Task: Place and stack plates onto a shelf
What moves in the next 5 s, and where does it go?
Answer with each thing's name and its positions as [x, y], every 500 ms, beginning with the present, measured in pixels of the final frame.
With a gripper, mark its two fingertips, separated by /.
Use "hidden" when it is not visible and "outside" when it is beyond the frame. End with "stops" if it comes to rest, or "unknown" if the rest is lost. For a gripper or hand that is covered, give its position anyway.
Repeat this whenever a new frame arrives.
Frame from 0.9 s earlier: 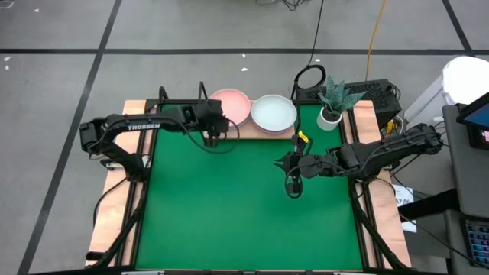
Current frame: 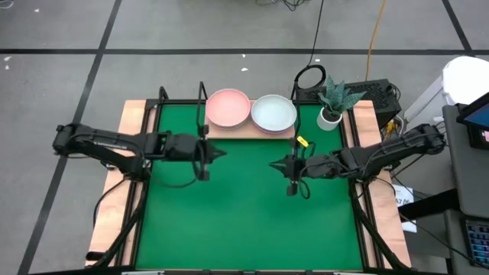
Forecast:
robot's left gripper: [227, 152]/[227, 152] [212, 166]/[212, 166] [207, 167]/[207, 167] [202, 168]/[202, 168] [199, 167]/[199, 167] [196, 167]/[196, 167] [191, 165]/[191, 165] stops
robot's right gripper: [269, 162]/[269, 162] [278, 159]/[278, 159] [286, 166]/[286, 166] [291, 169]/[291, 169] [298, 168]/[298, 168] [299, 169]/[299, 169] [299, 169]/[299, 169] [299, 169]/[299, 169] [301, 168]/[301, 168] [306, 167]/[306, 167] [307, 168]/[307, 168]

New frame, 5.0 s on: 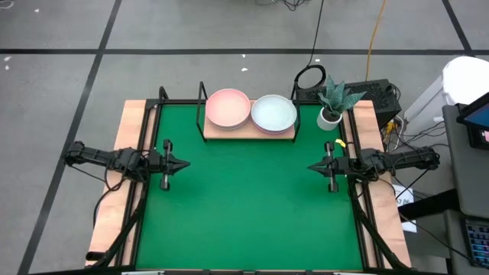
robot's left gripper: [190, 165]/[190, 165] [190, 165]/[190, 165] [190, 165]/[190, 165] [190, 161]/[190, 161] [189, 163]/[189, 163] [191, 151]/[191, 151] stops

